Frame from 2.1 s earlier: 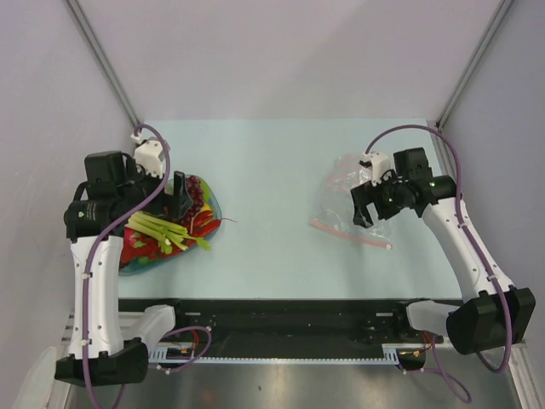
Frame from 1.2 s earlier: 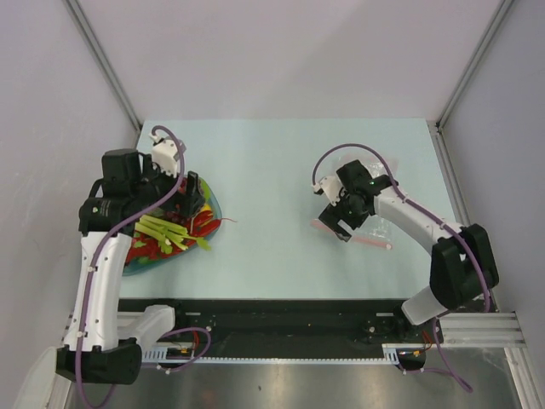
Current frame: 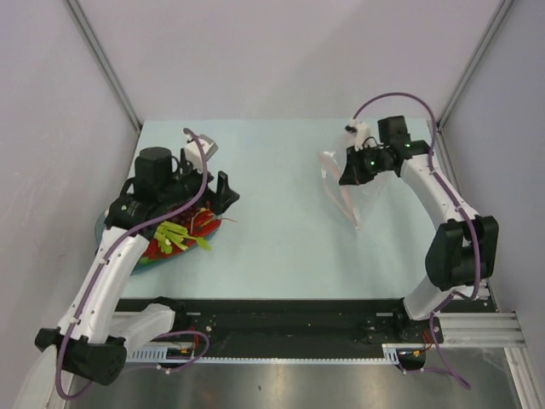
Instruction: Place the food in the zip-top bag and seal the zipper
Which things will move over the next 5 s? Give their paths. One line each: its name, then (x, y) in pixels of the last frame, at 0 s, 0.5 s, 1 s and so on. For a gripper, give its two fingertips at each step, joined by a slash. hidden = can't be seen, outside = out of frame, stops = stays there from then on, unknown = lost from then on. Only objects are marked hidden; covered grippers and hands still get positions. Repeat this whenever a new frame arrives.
clear zip-top bag: (353, 182) (336, 181) (328, 189) (324, 193) (324, 191) (321, 186) (313, 205) (312, 231) (314, 228) stops
robot's left gripper: (215, 179)/(239, 195) (275, 171)/(296, 186) (300, 187)/(300, 187) (299, 184)/(299, 184) (298, 182)/(298, 182) (295, 179)/(295, 179) (268, 186)/(270, 187) (239, 195)/(256, 216) (166, 219)/(182, 248) (161, 219)/(166, 248) (164, 211)/(166, 235)
robot's right gripper: (340, 183)/(340, 183) (323, 177)/(323, 177) (317, 185)/(319, 186) (320, 175)/(328, 176) (302, 188)/(309, 188) (303, 188)/(303, 188) (328, 189)/(328, 189) (321, 226)/(321, 226) (320, 222)/(320, 222) stops

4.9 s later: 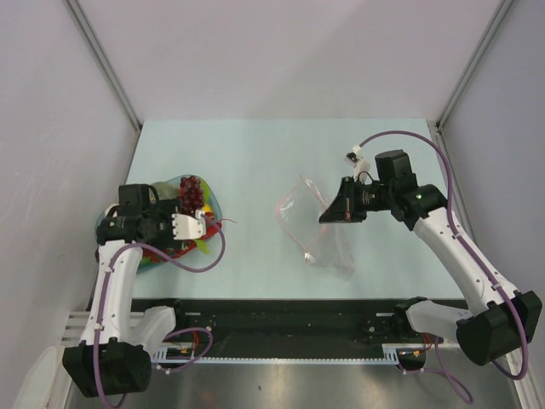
clear zip-top bag: (316, 228) (316, 227) (317, 227) (317, 226) (317, 221) (319, 208) (303, 188) (296, 180) stops
green celery stalk: (153, 227) (153, 228) (152, 227) (151, 224) (153, 191) (167, 130) (233, 117) (263, 124) (278, 121) (291, 126) (293, 132)
robot's left gripper: (163, 212)/(165, 237) (166, 212)/(167, 237) (168, 225)/(168, 231) (161, 226)/(161, 228) (145, 189)/(146, 192) (156, 120)/(159, 123) (223, 91)/(225, 94) (257, 106)/(259, 108) (274, 91)/(276, 94) (285, 98)/(287, 100) (295, 105)/(297, 107)
robot's right gripper: (321, 219)/(321, 219) (320, 219)/(320, 219) (320, 219)/(320, 219) (320, 219)/(320, 219) (320, 218)/(320, 218) (316, 201)/(316, 201) (300, 183)/(300, 183) (294, 178)/(294, 178) (294, 178)/(294, 178) (297, 177)/(297, 177) (299, 177)/(299, 177)

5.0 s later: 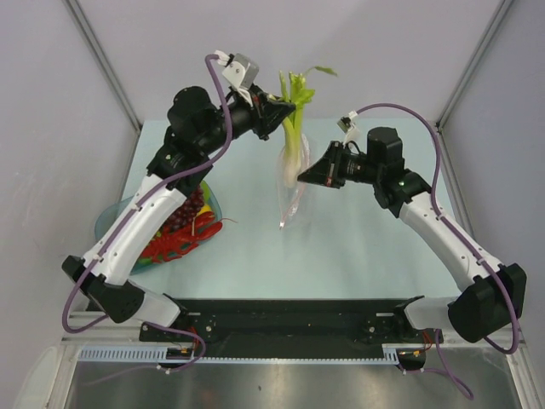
clear zip-top bag: (295, 181) (299, 185) (301, 185) (308, 181) (308, 193) (311, 205) stops
green celery stalk: (293, 129) (299, 170) (301, 175) (309, 178) (313, 200) (314, 212) stops
robot's left gripper: (293, 103)/(295, 105) (302, 154)/(304, 155) (296, 160)/(306, 165) (266, 134)/(288, 146) (212, 153)/(238, 170) (181, 204)/(199, 230) (172, 233)/(184, 262) (194, 225)/(202, 254) (208, 211)/(216, 238) (207, 214)/(215, 241) (207, 221)/(211, 239)
robot's right gripper: (299, 177)/(299, 177) (304, 174)/(304, 174) (309, 174)/(309, 174) (315, 172)/(315, 172) (315, 167)/(315, 167) (317, 184)/(317, 184) stops

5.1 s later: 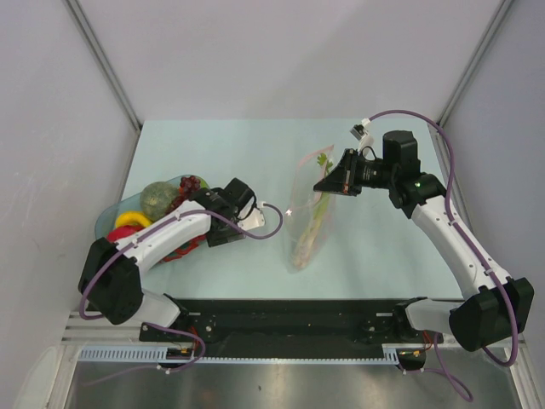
red toy lobster: (172, 241) (172, 241) (172, 241) (172, 241) (175, 236) (174, 232) (173, 230) (172, 228) (169, 227) (167, 227) (191, 251)
robot's left gripper: (207, 222)/(211, 240) (206, 225)/(211, 242) (208, 228)/(213, 245) (206, 230)/(210, 242) (207, 229)/(210, 238) (203, 231)/(205, 238) (198, 222)/(200, 227) (193, 222)/(195, 226) (182, 219)/(184, 223) (175, 209)/(175, 209) (177, 202)/(195, 231)

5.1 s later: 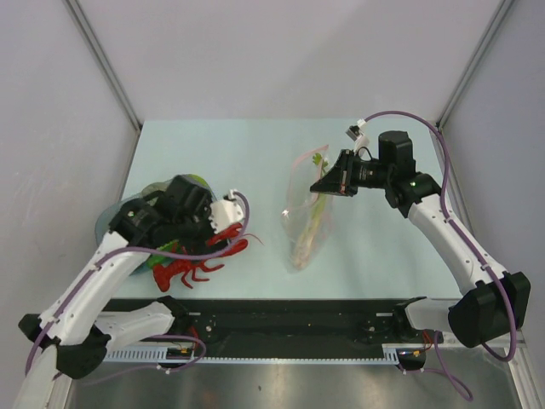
clear zip-top bag: (308, 208) (314, 207) (318, 207) (319, 207) (319, 207) (319, 207) (317, 208) (312, 209) (308, 211) stops
red toy lobster: (197, 256) (197, 256) (197, 256) (197, 257) (199, 257) (207, 251) (226, 211) (257, 140) (284, 114) (302, 160) (302, 177)
robot's left gripper: (196, 220)/(210, 251) (231, 223)/(242, 251) (234, 212)/(241, 237) (230, 224)/(236, 243) (233, 239)/(235, 245) (239, 229)/(240, 230) (247, 172)/(248, 173) (225, 69)/(227, 70) (272, 60)/(275, 61) (306, 122)/(308, 123) (304, 141)/(306, 142)
robot's right gripper: (311, 188)/(311, 188) (321, 186)/(321, 186) (328, 187)/(328, 187) (330, 187)/(330, 187) (330, 187)/(330, 187) (330, 188)/(330, 188) (325, 189)/(325, 189) (313, 192)/(313, 192) stops

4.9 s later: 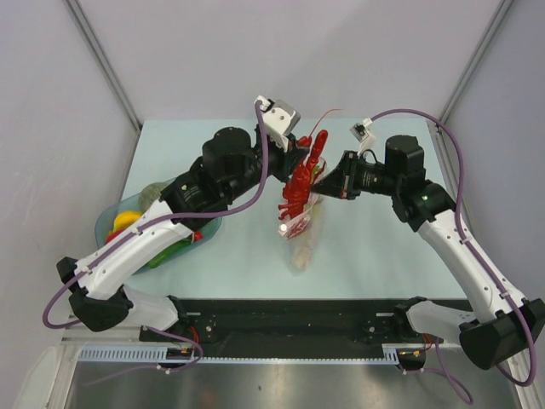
clear zip-top bag: (303, 213) (306, 213) (304, 217) (299, 224) (293, 229) (297, 225) (303, 218) (292, 215) stops
green celery stalk: (310, 217) (313, 218) (311, 224) (306, 230) (300, 233) (305, 228) (314, 220) (307, 215) stops
red toy lobster: (301, 183) (305, 176) (301, 202) (295, 224) (290, 238) (294, 231) (302, 223) (291, 221) stops
robot's left gripper: (306, 146)/(307, 147) (309, 124)/(311, 125) (310, 171)/(312, 172) (304, 189)/(306, 191) (303, 201)/(304, 203) (297, 197)/(298, 198) (269, 180)/(294, 199) (183, 173)/(214, 187) (142, 228)/(168, 240) (119, 238)/(145, 254) (111, 250)/(133, 269)
robot's right gripper: (311, 188)/(311, 188) (308, 188)/(308, 188) (309, 190)/(309, 190) (309, 193)/(309, 193) (305, 196)/(305, 196) (304, 195)/(304, 195) (303, 189)/(303, 189) (304, 193)/(304, 193) stops

